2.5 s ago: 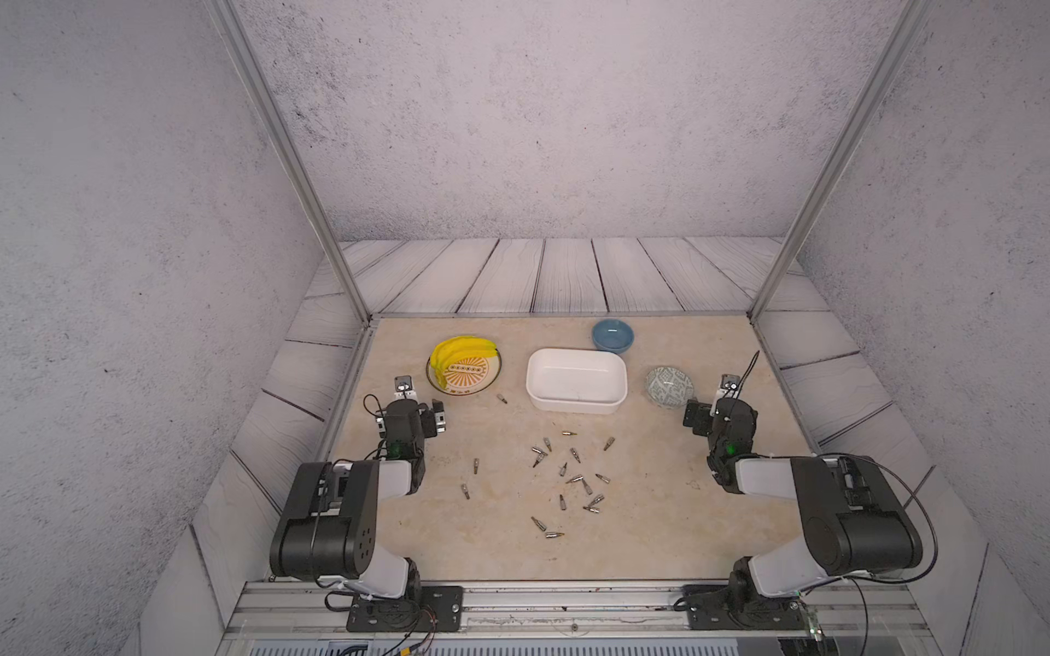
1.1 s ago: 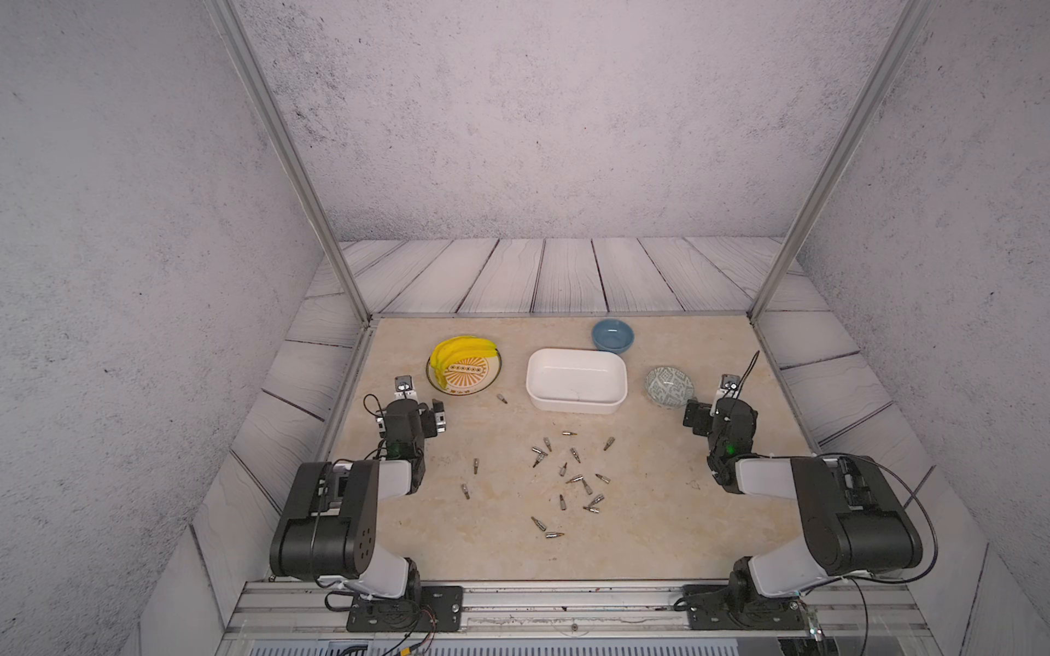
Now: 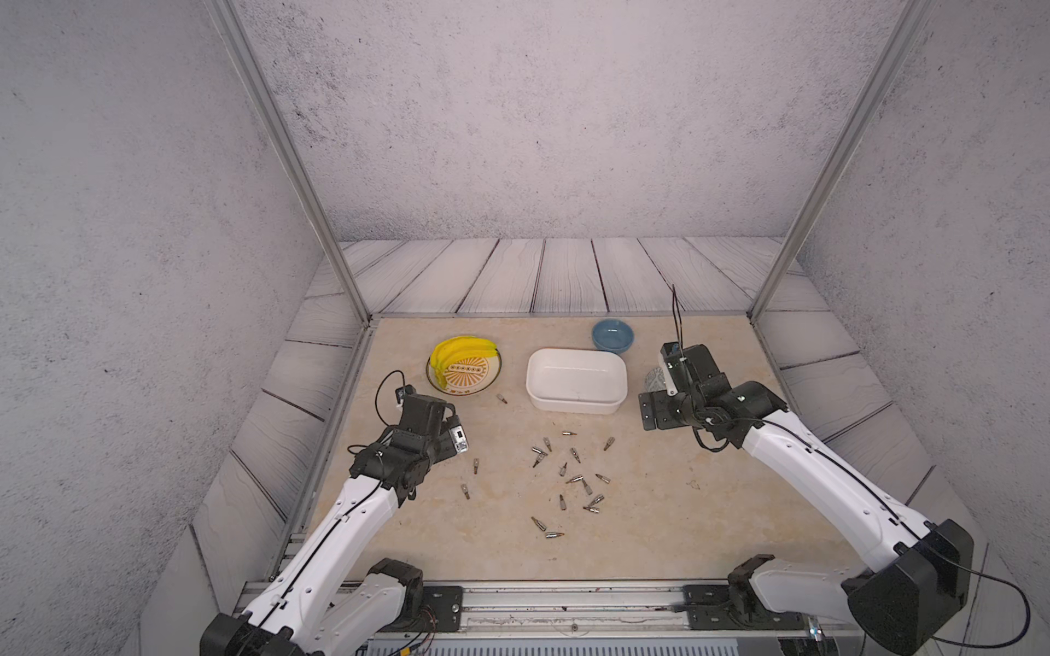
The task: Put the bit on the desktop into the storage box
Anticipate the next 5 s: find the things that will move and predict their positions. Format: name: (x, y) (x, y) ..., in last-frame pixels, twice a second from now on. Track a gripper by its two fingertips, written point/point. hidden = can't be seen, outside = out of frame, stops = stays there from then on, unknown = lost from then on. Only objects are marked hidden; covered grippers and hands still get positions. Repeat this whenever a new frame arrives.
silver metal bit: (464, 490) (464, 490) (464, 490) (464, 490) (463, 492) (462, 493) (479, 468) (508, 426) (538, 384) hidden hidden
robot's left gripper: (411, 447)/(455, 430) (432, 492)/(473, 475) (439, 496)/(473, 484) (446, 493)/(470, 486) (455, 492)/(471, 488) (459, 492)/(464, 491) (469, 465)/(474, 464) (519, 384)/(524, 383) (547, 367)/(551, 366) (548, 370)/(554, 369) (542, 375)/(558, 373)
robot's right gripper: (644, 407)/(687, 401) (634, 411)/(676, 402) (632, 416)/(674, 405) (633, 410)/(675, 400) (633, 409)/(675, 398) (634, 414)/(675, 403) (630, 433)/(671, 423) (626, 446)/(665, 441) (619, 454)/(656, 451) (610, 455)/(646, 451) (607, 457)/(643, 452)

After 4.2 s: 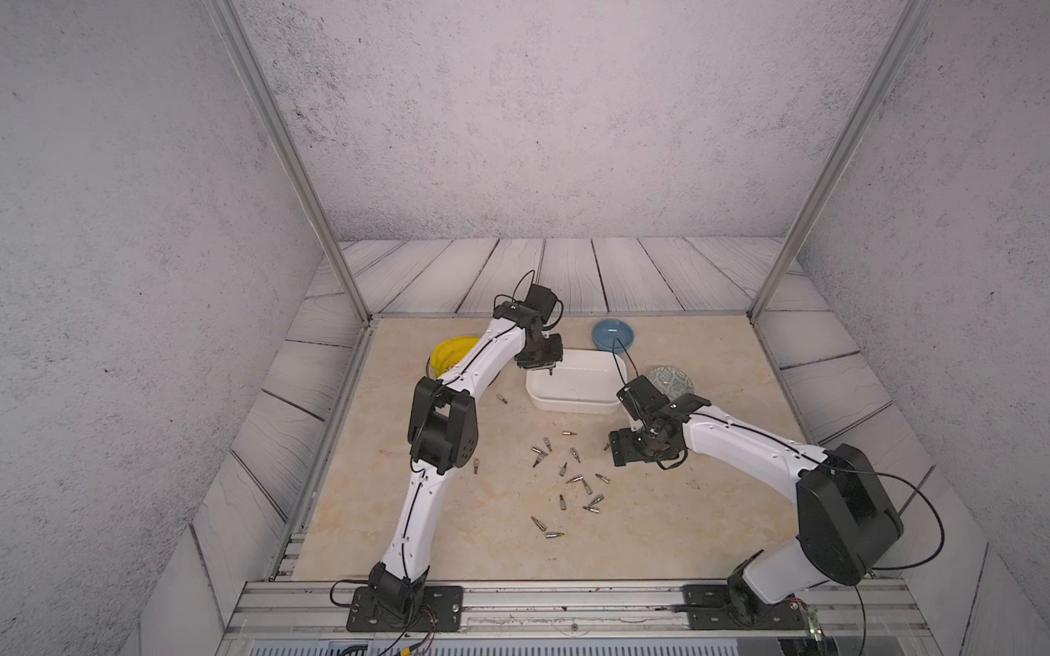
robot's left gripper: (549, 366)/(554, 365) (545, 372)/(556, 370) (520, 384)/(558, 380) (485, 401)/(525, 396) (456, 439)/(499, 434) (450, 447)/(492, 442) (451, 451)/(492, 446) (452, 460)/(489, 456) (457, 465)/(488, 462) (461, 463)/(488, 460) (467, 463)/(485, 461)
robot's right gripper: (615, 456)/(651, 452) (608, 457)/(644, 452) (607, 457)/(643, 452) (608, 460)/(636, 455) (597, 483)/(617, 474) (597, 483)/(613, 477) (600, 482)/(606, 480) (602, 478)/(606, 476) (583, 396)/(588, 394) (585, 380)/(589, 379) (581, 374)/(596, 370)

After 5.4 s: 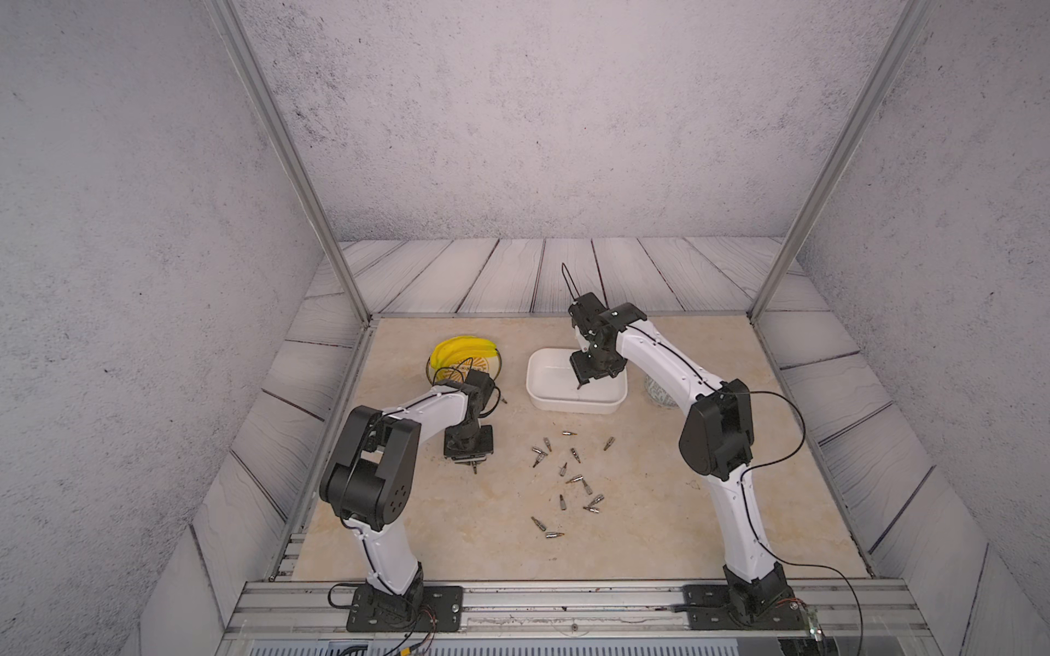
silver metal bit: (579, 385) (561, 379) (550, 382) (541, 385) stops
silver metal bit: (476, 466) (472, 466) (500, 410) (526, 377) (544, 381) (548, 394) hidden hidden hidden hidden hidden
robot's left gripper: (470, 463)/(479, 462) (472, 463)/(477, 463) (489, 408)/(494, 407) (535, 372)/(540, 372) (543, 373)/(547, 373) (537, 377)/(550, 376) (497, 371)/(516, 370) (490, 389)/(511, 388) (486, 399)/(507, 398) (480, 403)/(505, 401) (479, 416)/(503, 414)
robot's right gripper: (580, 379)/(603, 371) (595, 397)/(622, 389) (608, 416)/(638, 409) (620, 423)/(651, 416) (625, 427)/(657, 421) stops

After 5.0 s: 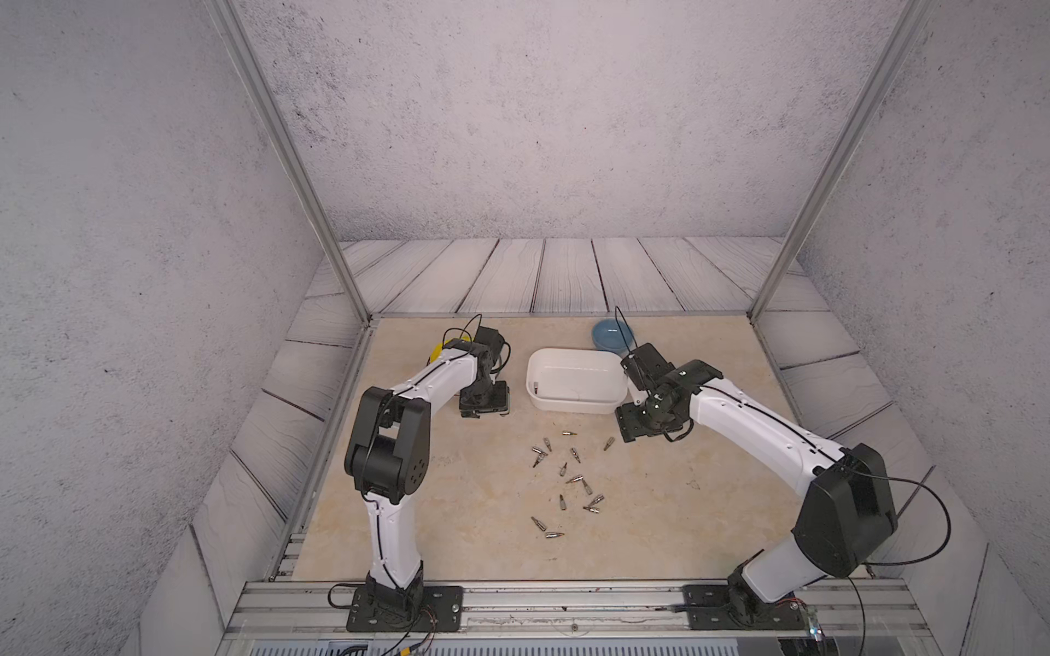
robot's left gripper: (479, 416)/(503, 414) (480, 397)/(503, 395) (482, 390)/(505, 389) (478, 397)/(500, 398) (485, 391)/(506, 391) (485, 395)/(506, 396) (488, 401)/(509, 402) (492, 402)/(502, 402) stops
robot's right gripper: (623, 432)/(654, 425) (623, 431)/(654, 424) (623, 430)/(654, 424) (623, 430)/(654, 424) (623, 430)/(654, 424) (621, 427)/(652, 421) (621, 427)/(652, 421) (621, 427)/(652, 421) (621, 427)/(652, 421) (605, 407)/(635, 400) (577, 386)/(605, 382)

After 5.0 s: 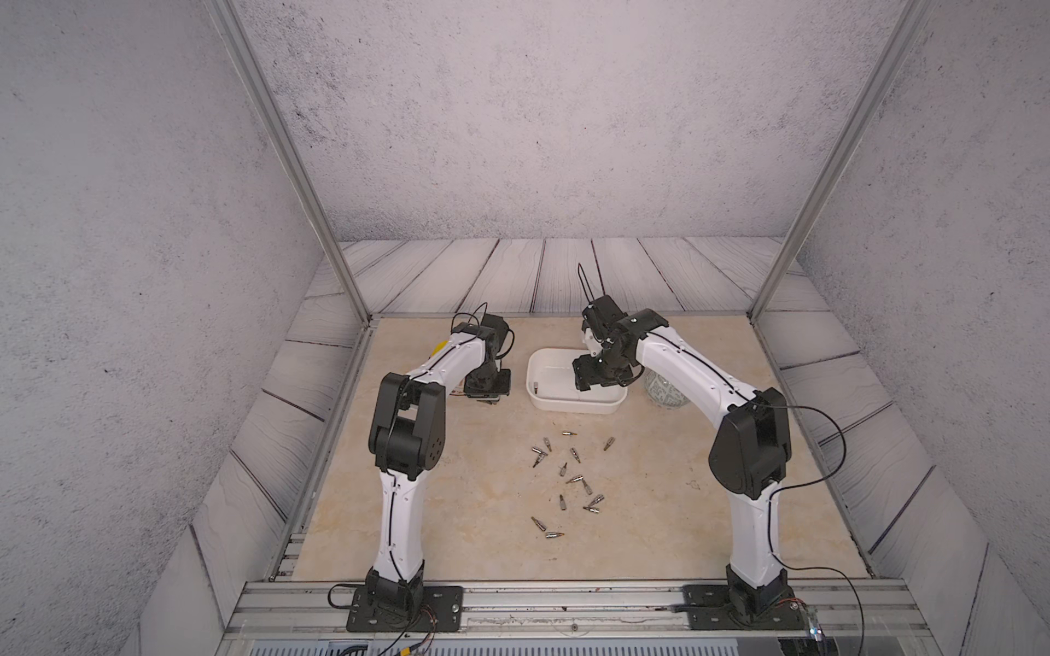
white storage box: (576, 380) (576, 380) (577, 382) (579, 386) (582, 393) (585, 400) (591, 410) (594, 417) stops
silver metal bit: (536, 387) (536, 387) (538, 387) (540, 387) (545, 387) (549, 388) (556, 395) (563, 405) (563, 426) stops
silver metal bit: (491, 400) hidden hidden hidden hidden hidden hidden hidden (559, 399) (579, 413) (576, 421)
silver metal bit: (609, 443) (609, 443) (609, 443) (609, 444) (609, 445) (610, 448) (617, 461) (626, 474) (630, 481) stops
robot's left gripper: (492, 402)/(495, 402) (491, 394)/(493, 394) (489, 394)/(492, 393) (489, 391)/(492, 391) (501, 386)/(504, 386) (521, 375)/(524, 375) (530, 380)/(533, 381) (537, 383)/(540, 383) (561, 393)/(564, 394) (583, 414)/(586, 415) (580, 425)/(583, 426)
robot's right gripper: (577, 386)/(605, 382) (569, 396)/(595, 395) (566, 400)/(591, 401) (565, 413)/(589, 416) (566, 420)/(590, 422) (566, 438)/(590, 439) (569, 459)/(594, 459) (575, 452)/(600, 451) (629, 397)/(659, 401) (634, 417)/(664, 421) (632, 435)/(661, 439)

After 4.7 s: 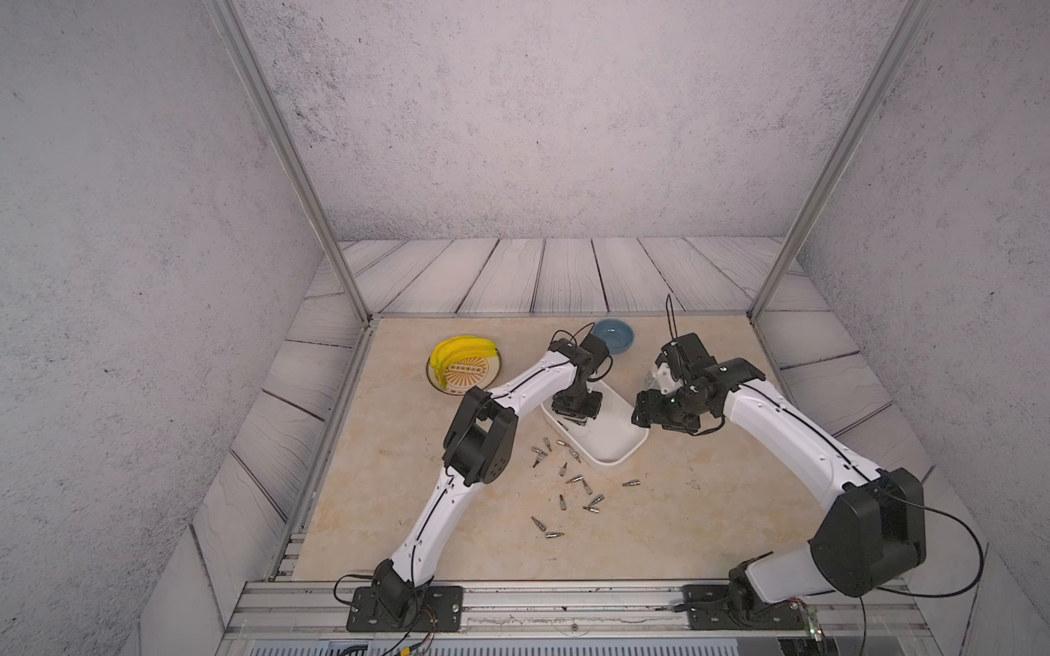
white storage box: (594, 418) (593, 418) (588, 413) (582, 405) stops
silver metal bit: (536, 461) (536, 461) (536, 461) (536, 461) (536, 461) (536, 461) (536, 461) (536, 461) (536, 462) (541, 445) (553, 413)
robot's left gripper: (582, 423)/(585, 423) (576, 424)/(589, 427) (572, 397)/(588, 400) (525, 420)/(546, 425) (519, 447)/(541, 453) (528, 454)/(547, 460) (531, 456)/(547, 462) (533, 457)/(546, 462) (537, 458)/(542, 460) (537, 452)/(542, 454) (558, 391)/(564, 393)
robot's right gripper: (633, 421)/(663, 425) (628, 442)/(657, 446) (616, 446)/(642, 451) (603, 414)/(628, 418) (622, 426)/(649, 429) (625, 444)/(653, 447) (625, 445)/(653, 448) (625, 445)/(653, 448) (627, 449)/(654, 451) (625, 470)/(653, 471) (623, 474)/(652, 474)

